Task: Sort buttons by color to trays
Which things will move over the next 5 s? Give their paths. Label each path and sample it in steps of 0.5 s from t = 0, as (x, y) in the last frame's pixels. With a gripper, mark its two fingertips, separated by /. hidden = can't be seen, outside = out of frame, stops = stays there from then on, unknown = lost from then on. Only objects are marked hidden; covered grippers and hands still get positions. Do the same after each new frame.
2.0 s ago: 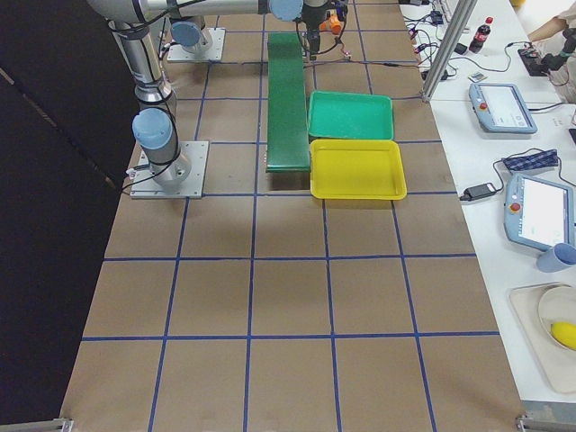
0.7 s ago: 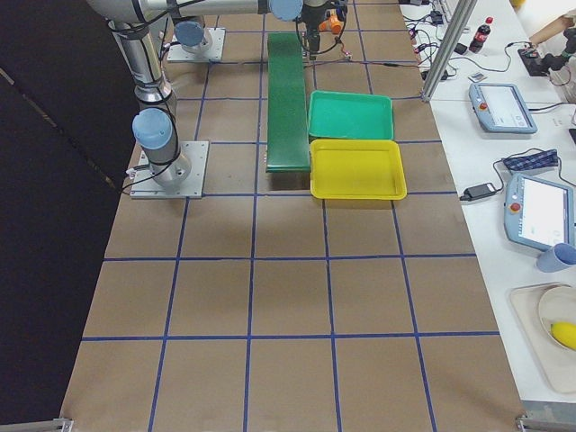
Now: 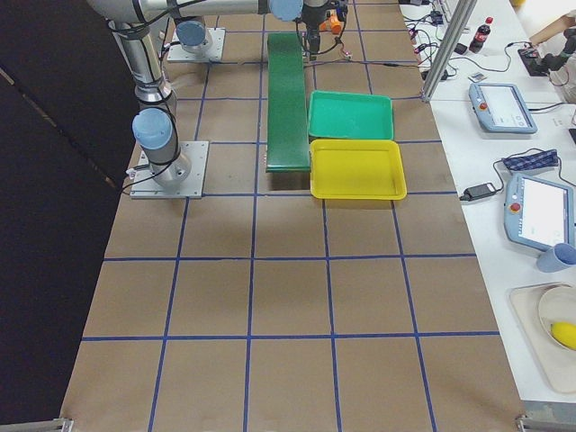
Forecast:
robot's left gripper: outside outside outside outside/(339, 4) (337, 6)/(340, 17) (333, 10)/(336, 21) (333, 12)/(336, 22) (334, 14)/(337, 24) (335, 16)/(337, 26) (334, 18)/(336, 27) (333, 20)/(335, 30)

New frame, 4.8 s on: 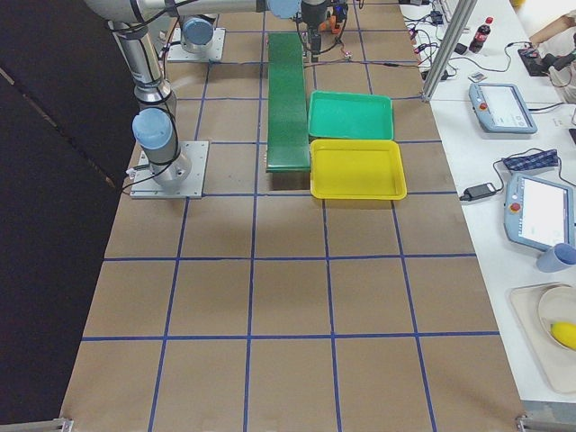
orange cylinder with white print: (335, 24) (333, 20) (331, 15) (326, 14) (310, 23) (294, 31) (287, 37) (287, 39) (287, 42) (287, 44) (287, 47)
robot's left gripper: (333, 19)/(335, 29) (333, 21)/(335, 31) (335, 15)/(337, 24) (327, 6)/(329, 15) (305, 15)/(305, 25) (291, 27)/(290, 36) (285, 31)/(285, 40) (289, 27)/(289, 37) (306, 0)/(308, 10) outside/(324, 3) (326, 4)/(331, 14)

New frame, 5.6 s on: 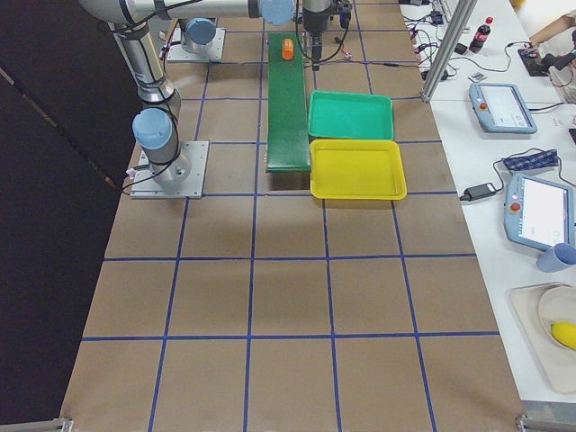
orange cylinder with white print: (287, 50) (287, 52) (287, 54) (287, 57) (287, 59) (288, 62) (288, 64) (287, 66) (286, 69) stops
plain orange cylinder: hidden hidden hidden hidden hidden hidden hidden hidden (298, 13) (294, 21) (290, 31)
robot's left gripper: (323, 12)/(329, 21) (320, 12)/(327, 22) (320, 13)/(327, 22) (319, 14)/(326, 23) (318, 16)/(324, 25) (315, 19)/(321, 28) (316, 15)/(322, 24) (315, 8)/(320, 17) (299, 7)/(300, 17) (291, 22)/(292, 32) (289, 27)/(290, 38)

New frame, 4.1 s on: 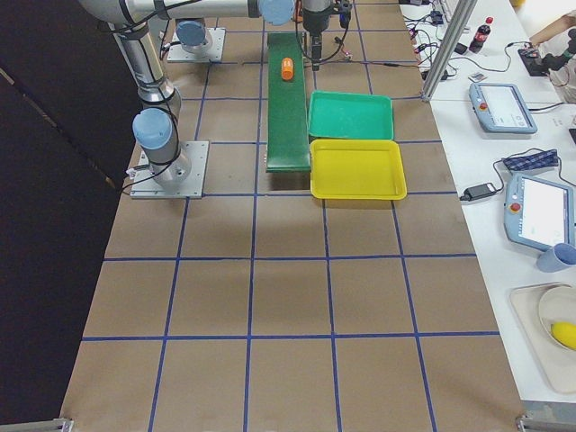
orange cylinder with white print: (286, 69) (286, 71) (286, 73) (286, 77) (286, 79) (286, 82) (287, 85) (287, 87) (287, 90) (287, 94) (287, 96)
plain orange cylinder: (298, 13) (293, 23) (289, 32) (288, 36) (288, 39) (288, 41) (289, 43) (289, 45) (289, 48) (289, 50) (288, 53)
robot's left gripper: (296, 10)/(297, 20) (291, 24)/(292, 34) (289, 27)/(290, 38) (293, 17)/(294, 28) outside/(312, 6) outside/(326, 8) (325, 3)/(329, 13) (324, 8)/(329, 19) (323, 11)/(328, 21) (323, 14)/(326, 21) (327, 10)/(328, 13)

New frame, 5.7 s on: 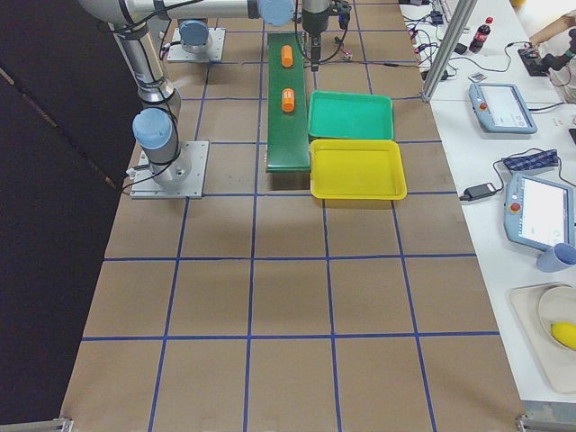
orange cylinder with white print: (288, 100) (288, 103) (288, 107) (288, 111) (288, 114) (288, 117) (288, 121) (288, 123) (288, 126) (288, 130) (289, 133)
plain orange cylinder: (286, 56) (286, 59) (286, 62) (286, 65) (287, 67) (287, 70) (287, 73) (287, 75) (287, 78) (287, 81) (287, 84)
yellow push button: hidden (293, 23) (290, 30) (287, 38) (287, 40) (287, 42) (287, 45) (287, 47) (287, 49) (287, 52) (288, 54)
robot's left gripper: (313, 13)/(313, 17) (298, 26)/(298, 30) (290, 32)/(290, 36) (288, 30)/(288, 36) (301, 8)/(303, 18) outside outside/(326, 0) outside/(324, 6) (316, 5)/(320, 13) (320, 3)/(321, 6) outside

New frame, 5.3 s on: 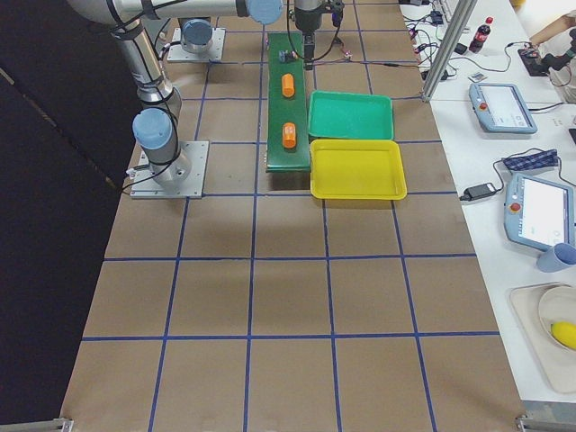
orange cylinder with white print: (289, 135) (289, 138) (289, 142) (289, 145) (289, 148) (289, 152) (289, 155) (289, 159) (290, 165) (289, 189) (288, 208)
plain orange cylinder: (287, 85) (287, 88) (288, 90) (288, 93) (288, 96) (288, 99) (288, 102) (288, 104) (288, 107) (288, 110) (288, 112)
yellow push button: (288, 56) (288, 58) (288, 61) (288, 63) (288, 66) (288, 68) (288, 71) (288, 73) (288, 76) stops
green push button: hidden hidden (291, 26) (289, 30) (288, 35) (287, 38) (287, 41) (287, 43) (287, 45) stops
robot's left gripper: (315, 4)/(316, 8) (305, 20)/(305, 23) (292, 28)/(291, 32) (288, 30)/(287, 34) (297, 17)/(296, 27) outside/(314, 5) outside/(317, 6) (314, 6)/(311, 14) (312, 13)/(309, 20) (312, 11)/(310, 14) outside

